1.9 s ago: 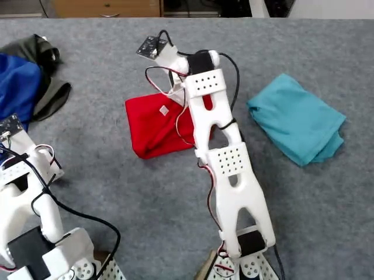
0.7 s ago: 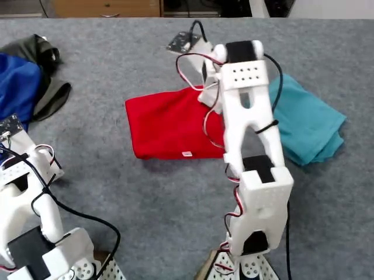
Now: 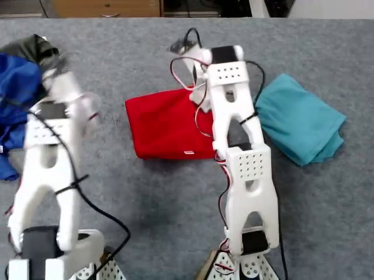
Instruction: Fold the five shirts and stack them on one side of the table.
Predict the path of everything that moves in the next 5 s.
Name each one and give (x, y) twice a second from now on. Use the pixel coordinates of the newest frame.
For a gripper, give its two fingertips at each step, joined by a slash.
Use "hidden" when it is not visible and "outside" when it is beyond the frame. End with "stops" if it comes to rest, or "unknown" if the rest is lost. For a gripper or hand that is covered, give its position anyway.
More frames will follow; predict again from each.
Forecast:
red shirt: (176, 124) (177, 123) (173, 123) (172, 122) (172, 122) (172, 122) (172, 122) (172, 122) (171, 121) (168, 118) (199, 95)
left gripper: (92, 129)/(77, 133) (127, 119)/(116, 119) (129, 110)/(123, 109) (129, 85)/(113, 85) (111, 106)/(98, 107) (65, 162)/(51, 167) (68, 197)/(60, 202) stops
right gripper: (205, 113)/(214, 109) (218, 104)/(224, 101) (221, 107)/(228, 104) (226, 104)/(237, 101) (236, 149)/(248, 147) (227, 159)/(241, 159) (199, 139)/(214, 143) (181, 120)/(202, 132) (186, 125)/(194, 128) (187, 118)/(193, 122) (214, 91)/(221, 94)

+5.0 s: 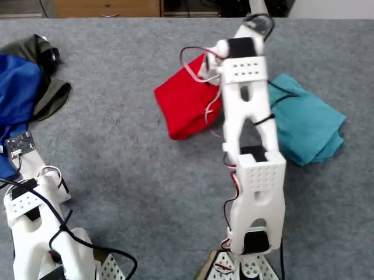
red shirt: (199, 95) (264, 71) (307, 85) (297, 107) (301, 115) (305, 122) stops
blue printed shirt: (14, 108) (14, 108) (14, 108) (14, 108) (14, 108) (14, 108) (14, 108) (17, 111) (32, 119) (47, 127) (61, 138)
left gripper: (68, 197)/(60, 202) (68, 197)/(60, 202) (68, 197)/(60, 202) (68, 197)/(60, 202) (68, 197)/(60, 202) (55, 187)/(45, 195) (6, 163)/(1, 184) (21, 173)/(15, 179) (59, 175)/(54, 180) (98, 177)/(93, 181) (124, 173)/(111, 178)
right gripper: (214, 91)/(221, 94) (269, 76)/(275, 79) (323, 85)/(329, 89) (319, 100)/(325, 103) (305, 100)/(313, 103) (287, 98)/(300, 102) (259, 95)/(291, 100) (247, 98)/(279, 101) (248, 114)/(277, 116) (250, 130)/(276, 131) (245, 140)/(268, 141)

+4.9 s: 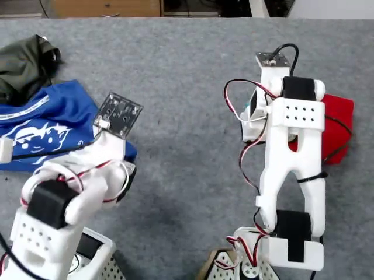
blue printed shirt: (60, 134) (69, 155) (69, 155) (69, 155) (69, 155) (69, 155) (69, 156) (74, 158) (78, 160) (83, 163) (88, 166)
left gripper: (129, 178)/(124, 182) (106, 156)/(62, 162) (68, 197)/(58, 203) (77, 204)/(68, 209) (81, 209)/(74, 213) (69, 202)/(61, 207) (66, 198)/(59, 203) (101, 201)/(94, 205) (135, 204)/(130, 207) (126, 198)/(118, 203) (87, 187)/(76, 196)
right gripper: (251, 142)/(275, 143) (222, 132)/(243, 129) (158, 131)/(174, 123) (137, 127)/(154, 118) (120, 125)/(138, 114) (116, 126)/(131, 117) (119, 124)/(132, 116) (155, 109)/(169, 103) (191, 94)/(206, 90) (205, 89)/(223, 86) (205, 92)/(226, 88)

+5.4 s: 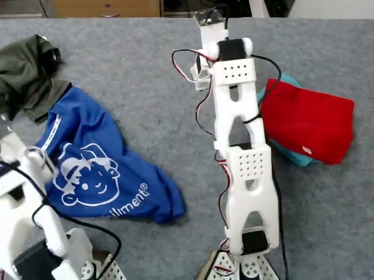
blue printed shirt: (92, 169) (92, 169) (92, 169) (91, 169) (93, 165) (105, 165) (120, 167) (132, 167) (132, 167) (133, 166) (137, 161)
left gripper: (56, 178)/(42, 190) (48, 176)/(34, 186) (39, 169)/(20, 182) (34, 168)/(23, 177) (48, 158)/(42, 163) (95, 164)/(88, 169) (149, 174)/(142, 179) (172, 173)/(164, 179) (82, 148)/(67, 160) (28, 189)/(18, 199) (32, 192)/(21, 203)
right gripper: (205, 94)/(229, 90) (205, 94)/(229, 90) (205, 94)/(229, 90) (205, 94)/(229, 90) (205, 94)/(229, 90) (220, 96)/(243, 94) (239, 99)/(260, 99) (248, 101)/(267, 103) (207, 115)/(224, 110) (140, 147)/(152, 137) (160, 131)/(169, 125)

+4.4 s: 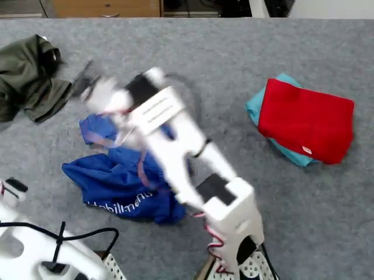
blue printed shirt: (132, 167) (137, 162) (141, 157) (144, 158) (146, 160) (148, 162) stops
left gripper: (27, 189)/(18, 198) (31, 191)/(21, 203) (35, 194)/(24, 207) (56, 185)/(44, 197) (81, 172)/(68, 183) (106, 160)/(92, 169) (70, 170)/(61, 174) (73, 159)/(60, 168) (76, 149)/(60, 161) (82, 143)/(65, 158) (94, 146)/(77, 160)
right gripper: (136, 150)/(149, 140) (156, 135)/(166, 127) (176, 119)/(183, 115) (187, 136)/(193, 132) (196, 162)/(202, 157) (205, 188)/(210, 183) (202, 160)/(215, 152) (202, 149)/(215, 141) (203, 138)/(216, 131) (203, 132)/(216, 124) (203, 132)/(216, 124)

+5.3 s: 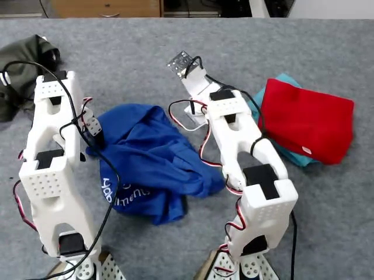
blue printed shirt: (150, 163) (149, 163) (138, 162) (113, 163) (93, 169) (87, 173) (105, 161) (115, 155) (116, 155) (116, 155) (105, 160)
left gripper: (102, 148)/(85, 160) (95, 147)/(85, 154) (69, 139)/(63, 143) (35, 128)/(30, 131) outside outside (5, 185)/(0, 191) (27, 187)/(21, 194) (32, 188)/(26, 194) stops
right gripper: (203, 132)/(216, 124) (203, 132)/(216, 124) (203, 131)/(216, 124) (187, 139)/(199, 130) (146, 161)/(156, 150) (128, 163)/(134, 156) (161, 129)/(166, 124) (181, 106)/(191, 99) (150, 149)/(162, 136) (134, 170)/(143, 159) (151, 142)/(157, 136)

